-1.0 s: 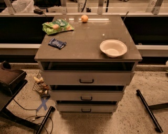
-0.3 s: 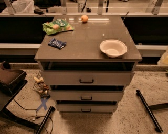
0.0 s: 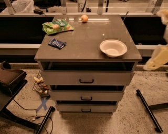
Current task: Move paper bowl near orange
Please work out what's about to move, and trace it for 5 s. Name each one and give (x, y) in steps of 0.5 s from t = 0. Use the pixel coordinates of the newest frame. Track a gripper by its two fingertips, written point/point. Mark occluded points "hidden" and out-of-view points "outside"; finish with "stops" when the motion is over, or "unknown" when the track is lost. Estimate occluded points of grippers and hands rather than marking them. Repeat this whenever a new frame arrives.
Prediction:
white paper bowl: (113, 48) (113, 48) (113, 48) (113, 48) (113, 48) (113, 48) (113, 48) (114, 47) (114, 44) (115, 37) (115, 30)
robot gripper: (157, 13)/(144, 68) (138, 22)/(123, 67) (132, 22)/(117, 63) (129, 23)/(114, 62) (129, 24)/(114, 63) (127, 26)/(114, 64) (123, 30)/(113, 64) (118, 38)/(113, 60) (115, 46)/(114, 50) (115, 39)/(115, 44) (116, 33)/(116, 37)

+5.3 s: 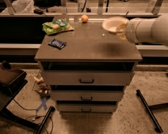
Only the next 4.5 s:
white paper bowl: (116, 25) (114, 13) (113, 9) (112, 7) (109, 7) (106, 7) (103, 9) (102, 14) (101, 16) (101, 17)
robot gripper: (117, 29)/(117, 33) (115, 18)/(116, 22) (114, 12)/(115, 17) (112, 10)/(113, 15) (109, 10)/(110, 14) (106, 9)/(107, 13) (104, 11)/(104, 14) (102, 15)/(103, 19) (101, 17)/(102, 21) (101, 18)/(101, 21)

